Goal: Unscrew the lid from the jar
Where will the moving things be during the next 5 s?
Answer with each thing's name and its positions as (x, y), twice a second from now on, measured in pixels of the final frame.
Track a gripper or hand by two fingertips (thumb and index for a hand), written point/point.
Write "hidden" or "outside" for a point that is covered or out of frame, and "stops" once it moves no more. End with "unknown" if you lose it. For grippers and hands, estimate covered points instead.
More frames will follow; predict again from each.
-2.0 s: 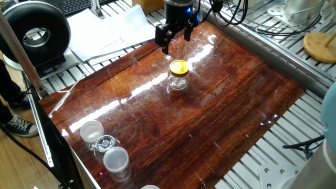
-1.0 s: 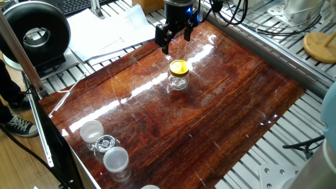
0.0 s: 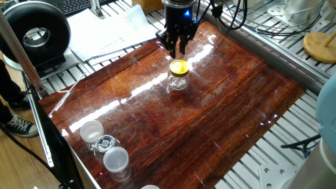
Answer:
gripper: (177, 55)/(178, 55) (178, 56)/(178, 56) (178, 56)/(178, 56) (178, 56)/(179, 56) (170, 56)/(177, 53) (166, 55)/(175, 51) (166, 54)/(174, 50) (166, 55)/(175, 50) (169, 57)/(178, 52) (173, 59)/(183, 52) (173, 64)/(183, 55)

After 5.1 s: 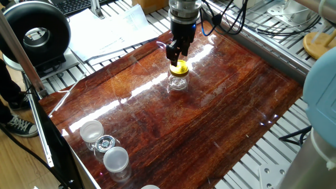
gripper: (173, 65)/(183, 55) (174, 66)/(183, 57) (177, 65)/(187, 55) (174, 67)/(184, 56) (173, 69)/(184, 58) (173, 71)/(184, 60) (173, 73)/(184, 62) stops

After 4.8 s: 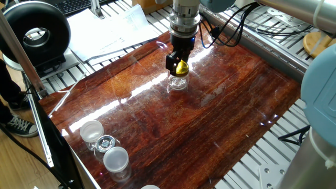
human hand on the right: outside outside outside outside outside outside outside outside outside (14, 80)/(25, 92) (96, 83)/(113, 84)
gripper: (173, 74)/(184, 62) (173, 74)/(184, 63) (173, 74)/(183, 64) (172, 74)/(181, 63) (174, 73)/(180, 62) (176, 73)/(178, 61) (176, 74)/(176, 60) (179, 73)/(175, 57) (180, 74)/(179, 58) (177, 74)/(184, 59) (172, 73)/(183, 61)

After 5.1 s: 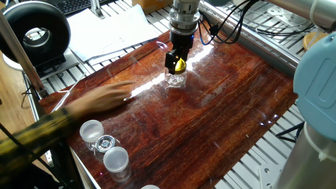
human hand on the right: (117, 84)/(135, 82) (141, 79)/(162, 75) (142, 78)/(163, 76) (142, 78)/(163, 76) (142, 78)/(163, 76) (142, 78)/(163, 76) (142, 78)/(163, 75) (143, 78)/(163, 74) (147, 75)/(165, 67) stops
gripper: (171, 73)/(182, 61) (170, 72)/(182, 61) (170, 72)/(181, 61) (169, 71)/(181, 61) (169, 71)/(180, 61) (169, 70)/(179, 60) (169, 70)/(178, 60) (170, 70)/(177, 58) (171, 70)/(176, 58) stops

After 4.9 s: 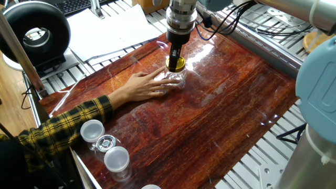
gripper: (171, 71)/(175, 58) (172, 71)/(173, 57) (172, 72)/(171, 57) (171, 74)/(171, 58) (172, 71)/(178, 58) (170, 71)/(180, 61) (170, 72)/(182, 63) (171, 72)/(184, 64) stops

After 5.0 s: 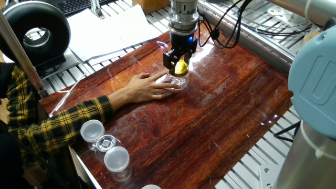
gold jar lid: (179, 68) (176, 67) (175, 66) (174, 67) (175, 67) (174, 66) (171, 63) stops
clear glass jar: (178, 79) (176, 78) (175, 78) (174, 78) (175, 78) (174, 78) (170, 74) stops
human hand on the right: (150, 75)/(169, 71) (150, 75)/(166, 70) (150, 75)/(165, 69) (150, 75)/(165, 70) (150, 75)/(165, 70) (149, 75)/(164, 69) (147, 75)/(161, 63) (146, 75)/(160, 65) (146, 75)/(160, 66) (151, 75)/(166, 72) (156, 74)/(174, 79)
gripper: (172, 73)/(185, 66) (170, 72)/(181, 65) (171, 72)/(179, 62) (171, 74)/(177, 64) (175, 74)/(177, 63) (175, 73)/(172, 61) (175, 69)/(169, 57) (174, 69)/(166, 54) (176, 70)/(168, 55) (177, 73)/(175, 57) (175, 73)/(179, 59)

